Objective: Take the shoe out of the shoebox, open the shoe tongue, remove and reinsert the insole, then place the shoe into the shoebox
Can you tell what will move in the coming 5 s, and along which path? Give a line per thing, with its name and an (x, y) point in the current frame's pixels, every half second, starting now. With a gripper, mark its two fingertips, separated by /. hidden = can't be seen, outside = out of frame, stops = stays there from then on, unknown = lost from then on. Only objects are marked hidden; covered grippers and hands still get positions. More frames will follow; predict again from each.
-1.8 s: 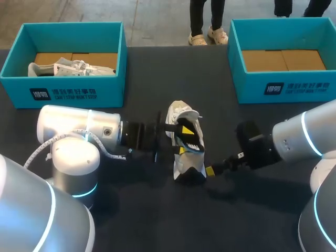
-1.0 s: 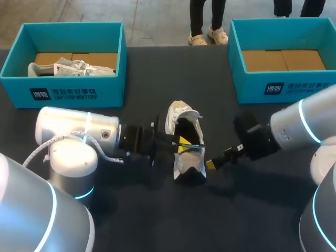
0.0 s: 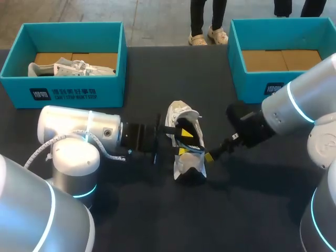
robot's left gripper: (192, 137)/(190, 148) (191, 142)/(190, 148) (188, 145)/(188, 147) (191, 140)/(189, 148) (191, 136)/(189, 147) (187, 144)/(187, 145) (188, 140)/(187, 145) (188, 128)/(185, 148) (188, 126)/(184, 146) (184, 129)/(180, 143) (178, 135)/(177, 135)

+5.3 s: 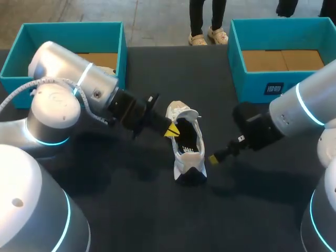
robot's left gripper: (178, 133)/(178, 134) (180, 134)/(180, 134) (179, 136)/(179, 136) (181, 134)/(181, 134) (184, 135)/(183, 135) (183, 134)/(183, 134) (183, 135)/(182, 135) (181, 134)/(180, 134) (184, 140)/(183, 140) (185, 144)/(185, 144) (185, 146)/(184, 146)
robot's right gripper: (212, 161)/(229, 152) (216, 161)/(233, 151) (233, 156)/(250, 145) (252, 146)/(270, 136) (272, 136)/(292, 126) (285, 128)/(304, 118) stops

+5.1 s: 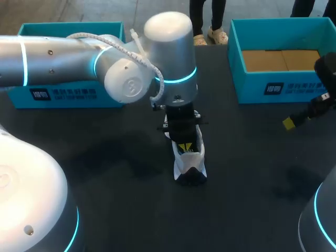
robot's left gripper: (185, 147)/(185, 147) (187, 150)/(186, 150) (185, 148)/(185, 148) (183, 153)/(183, 153) (188, 151)/(188, 151) (186, 158)/(186, 158) (191, 155)/(190, 155) (190, 159)/(189, 159) (192, 151)/(192, 151) (187, 139)/(187, 139) (187, 139)/(187, 139)

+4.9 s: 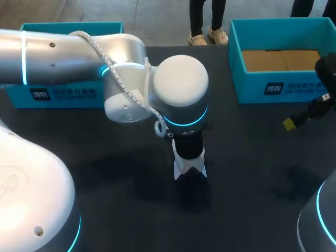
robot's left gripper: (187, 139)/(187, 139) (185, 137)/(185, 137) (192, 132)/(184, 133) (199, 129)/(173, 133) (199, 126)/(172, 131) (199, 115)/(172, 120) (189, 115)/(178, 117) (189, 125)/(179, 127) (191, 125)/(182, 126) (192, 127)/(182, 129) (198, 109)/(176, 125)

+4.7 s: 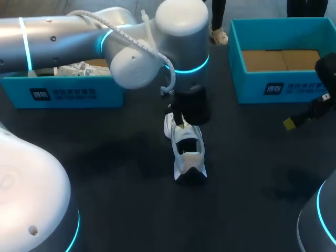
white sneaker with black heel: (186, 143) (186, 143) (186, 143) (186, 143) (186, 143) (186, 143) (186, 143) (186, 143) (186, 143) (186, 143) (183, 128)
robot's left gripper: (199, 119)/(183, 125) (197, 109)/(174, 126) (196, 109)/(174, 126) (188, 105)/(172, 127) (176, 116)/(173, 140) (183, 129)/(181, 155) (193, 144)/(193, 170) (188, 155)/(189, 179) (191, 159)/(193, 182) (193, 166)/(194, 178) (189, 169)/(190, 173)

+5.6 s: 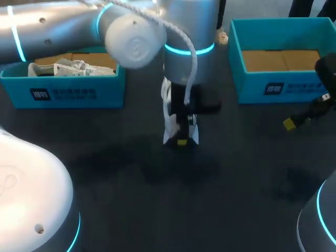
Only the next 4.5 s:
white sneaker with black heel: (180, 108) (175, 90) (173, 86) (157, 74) (127, 55) (101, 44) (84, 37) (73, 30) (70, 27) (70, 26)
robot's left gripper: (182, 139)/(182, 143) (175, 119)/(176, 124) (175, 118)/(175, 123) (159, 105)/(159, 109) (127, 83)/(127, 86) (108, 70)/(108, 73) (88, 62)/(89, 65) (78, 52)/(79, 55) (79, 51)/(80, 53) (68, 45)/(69, 48)

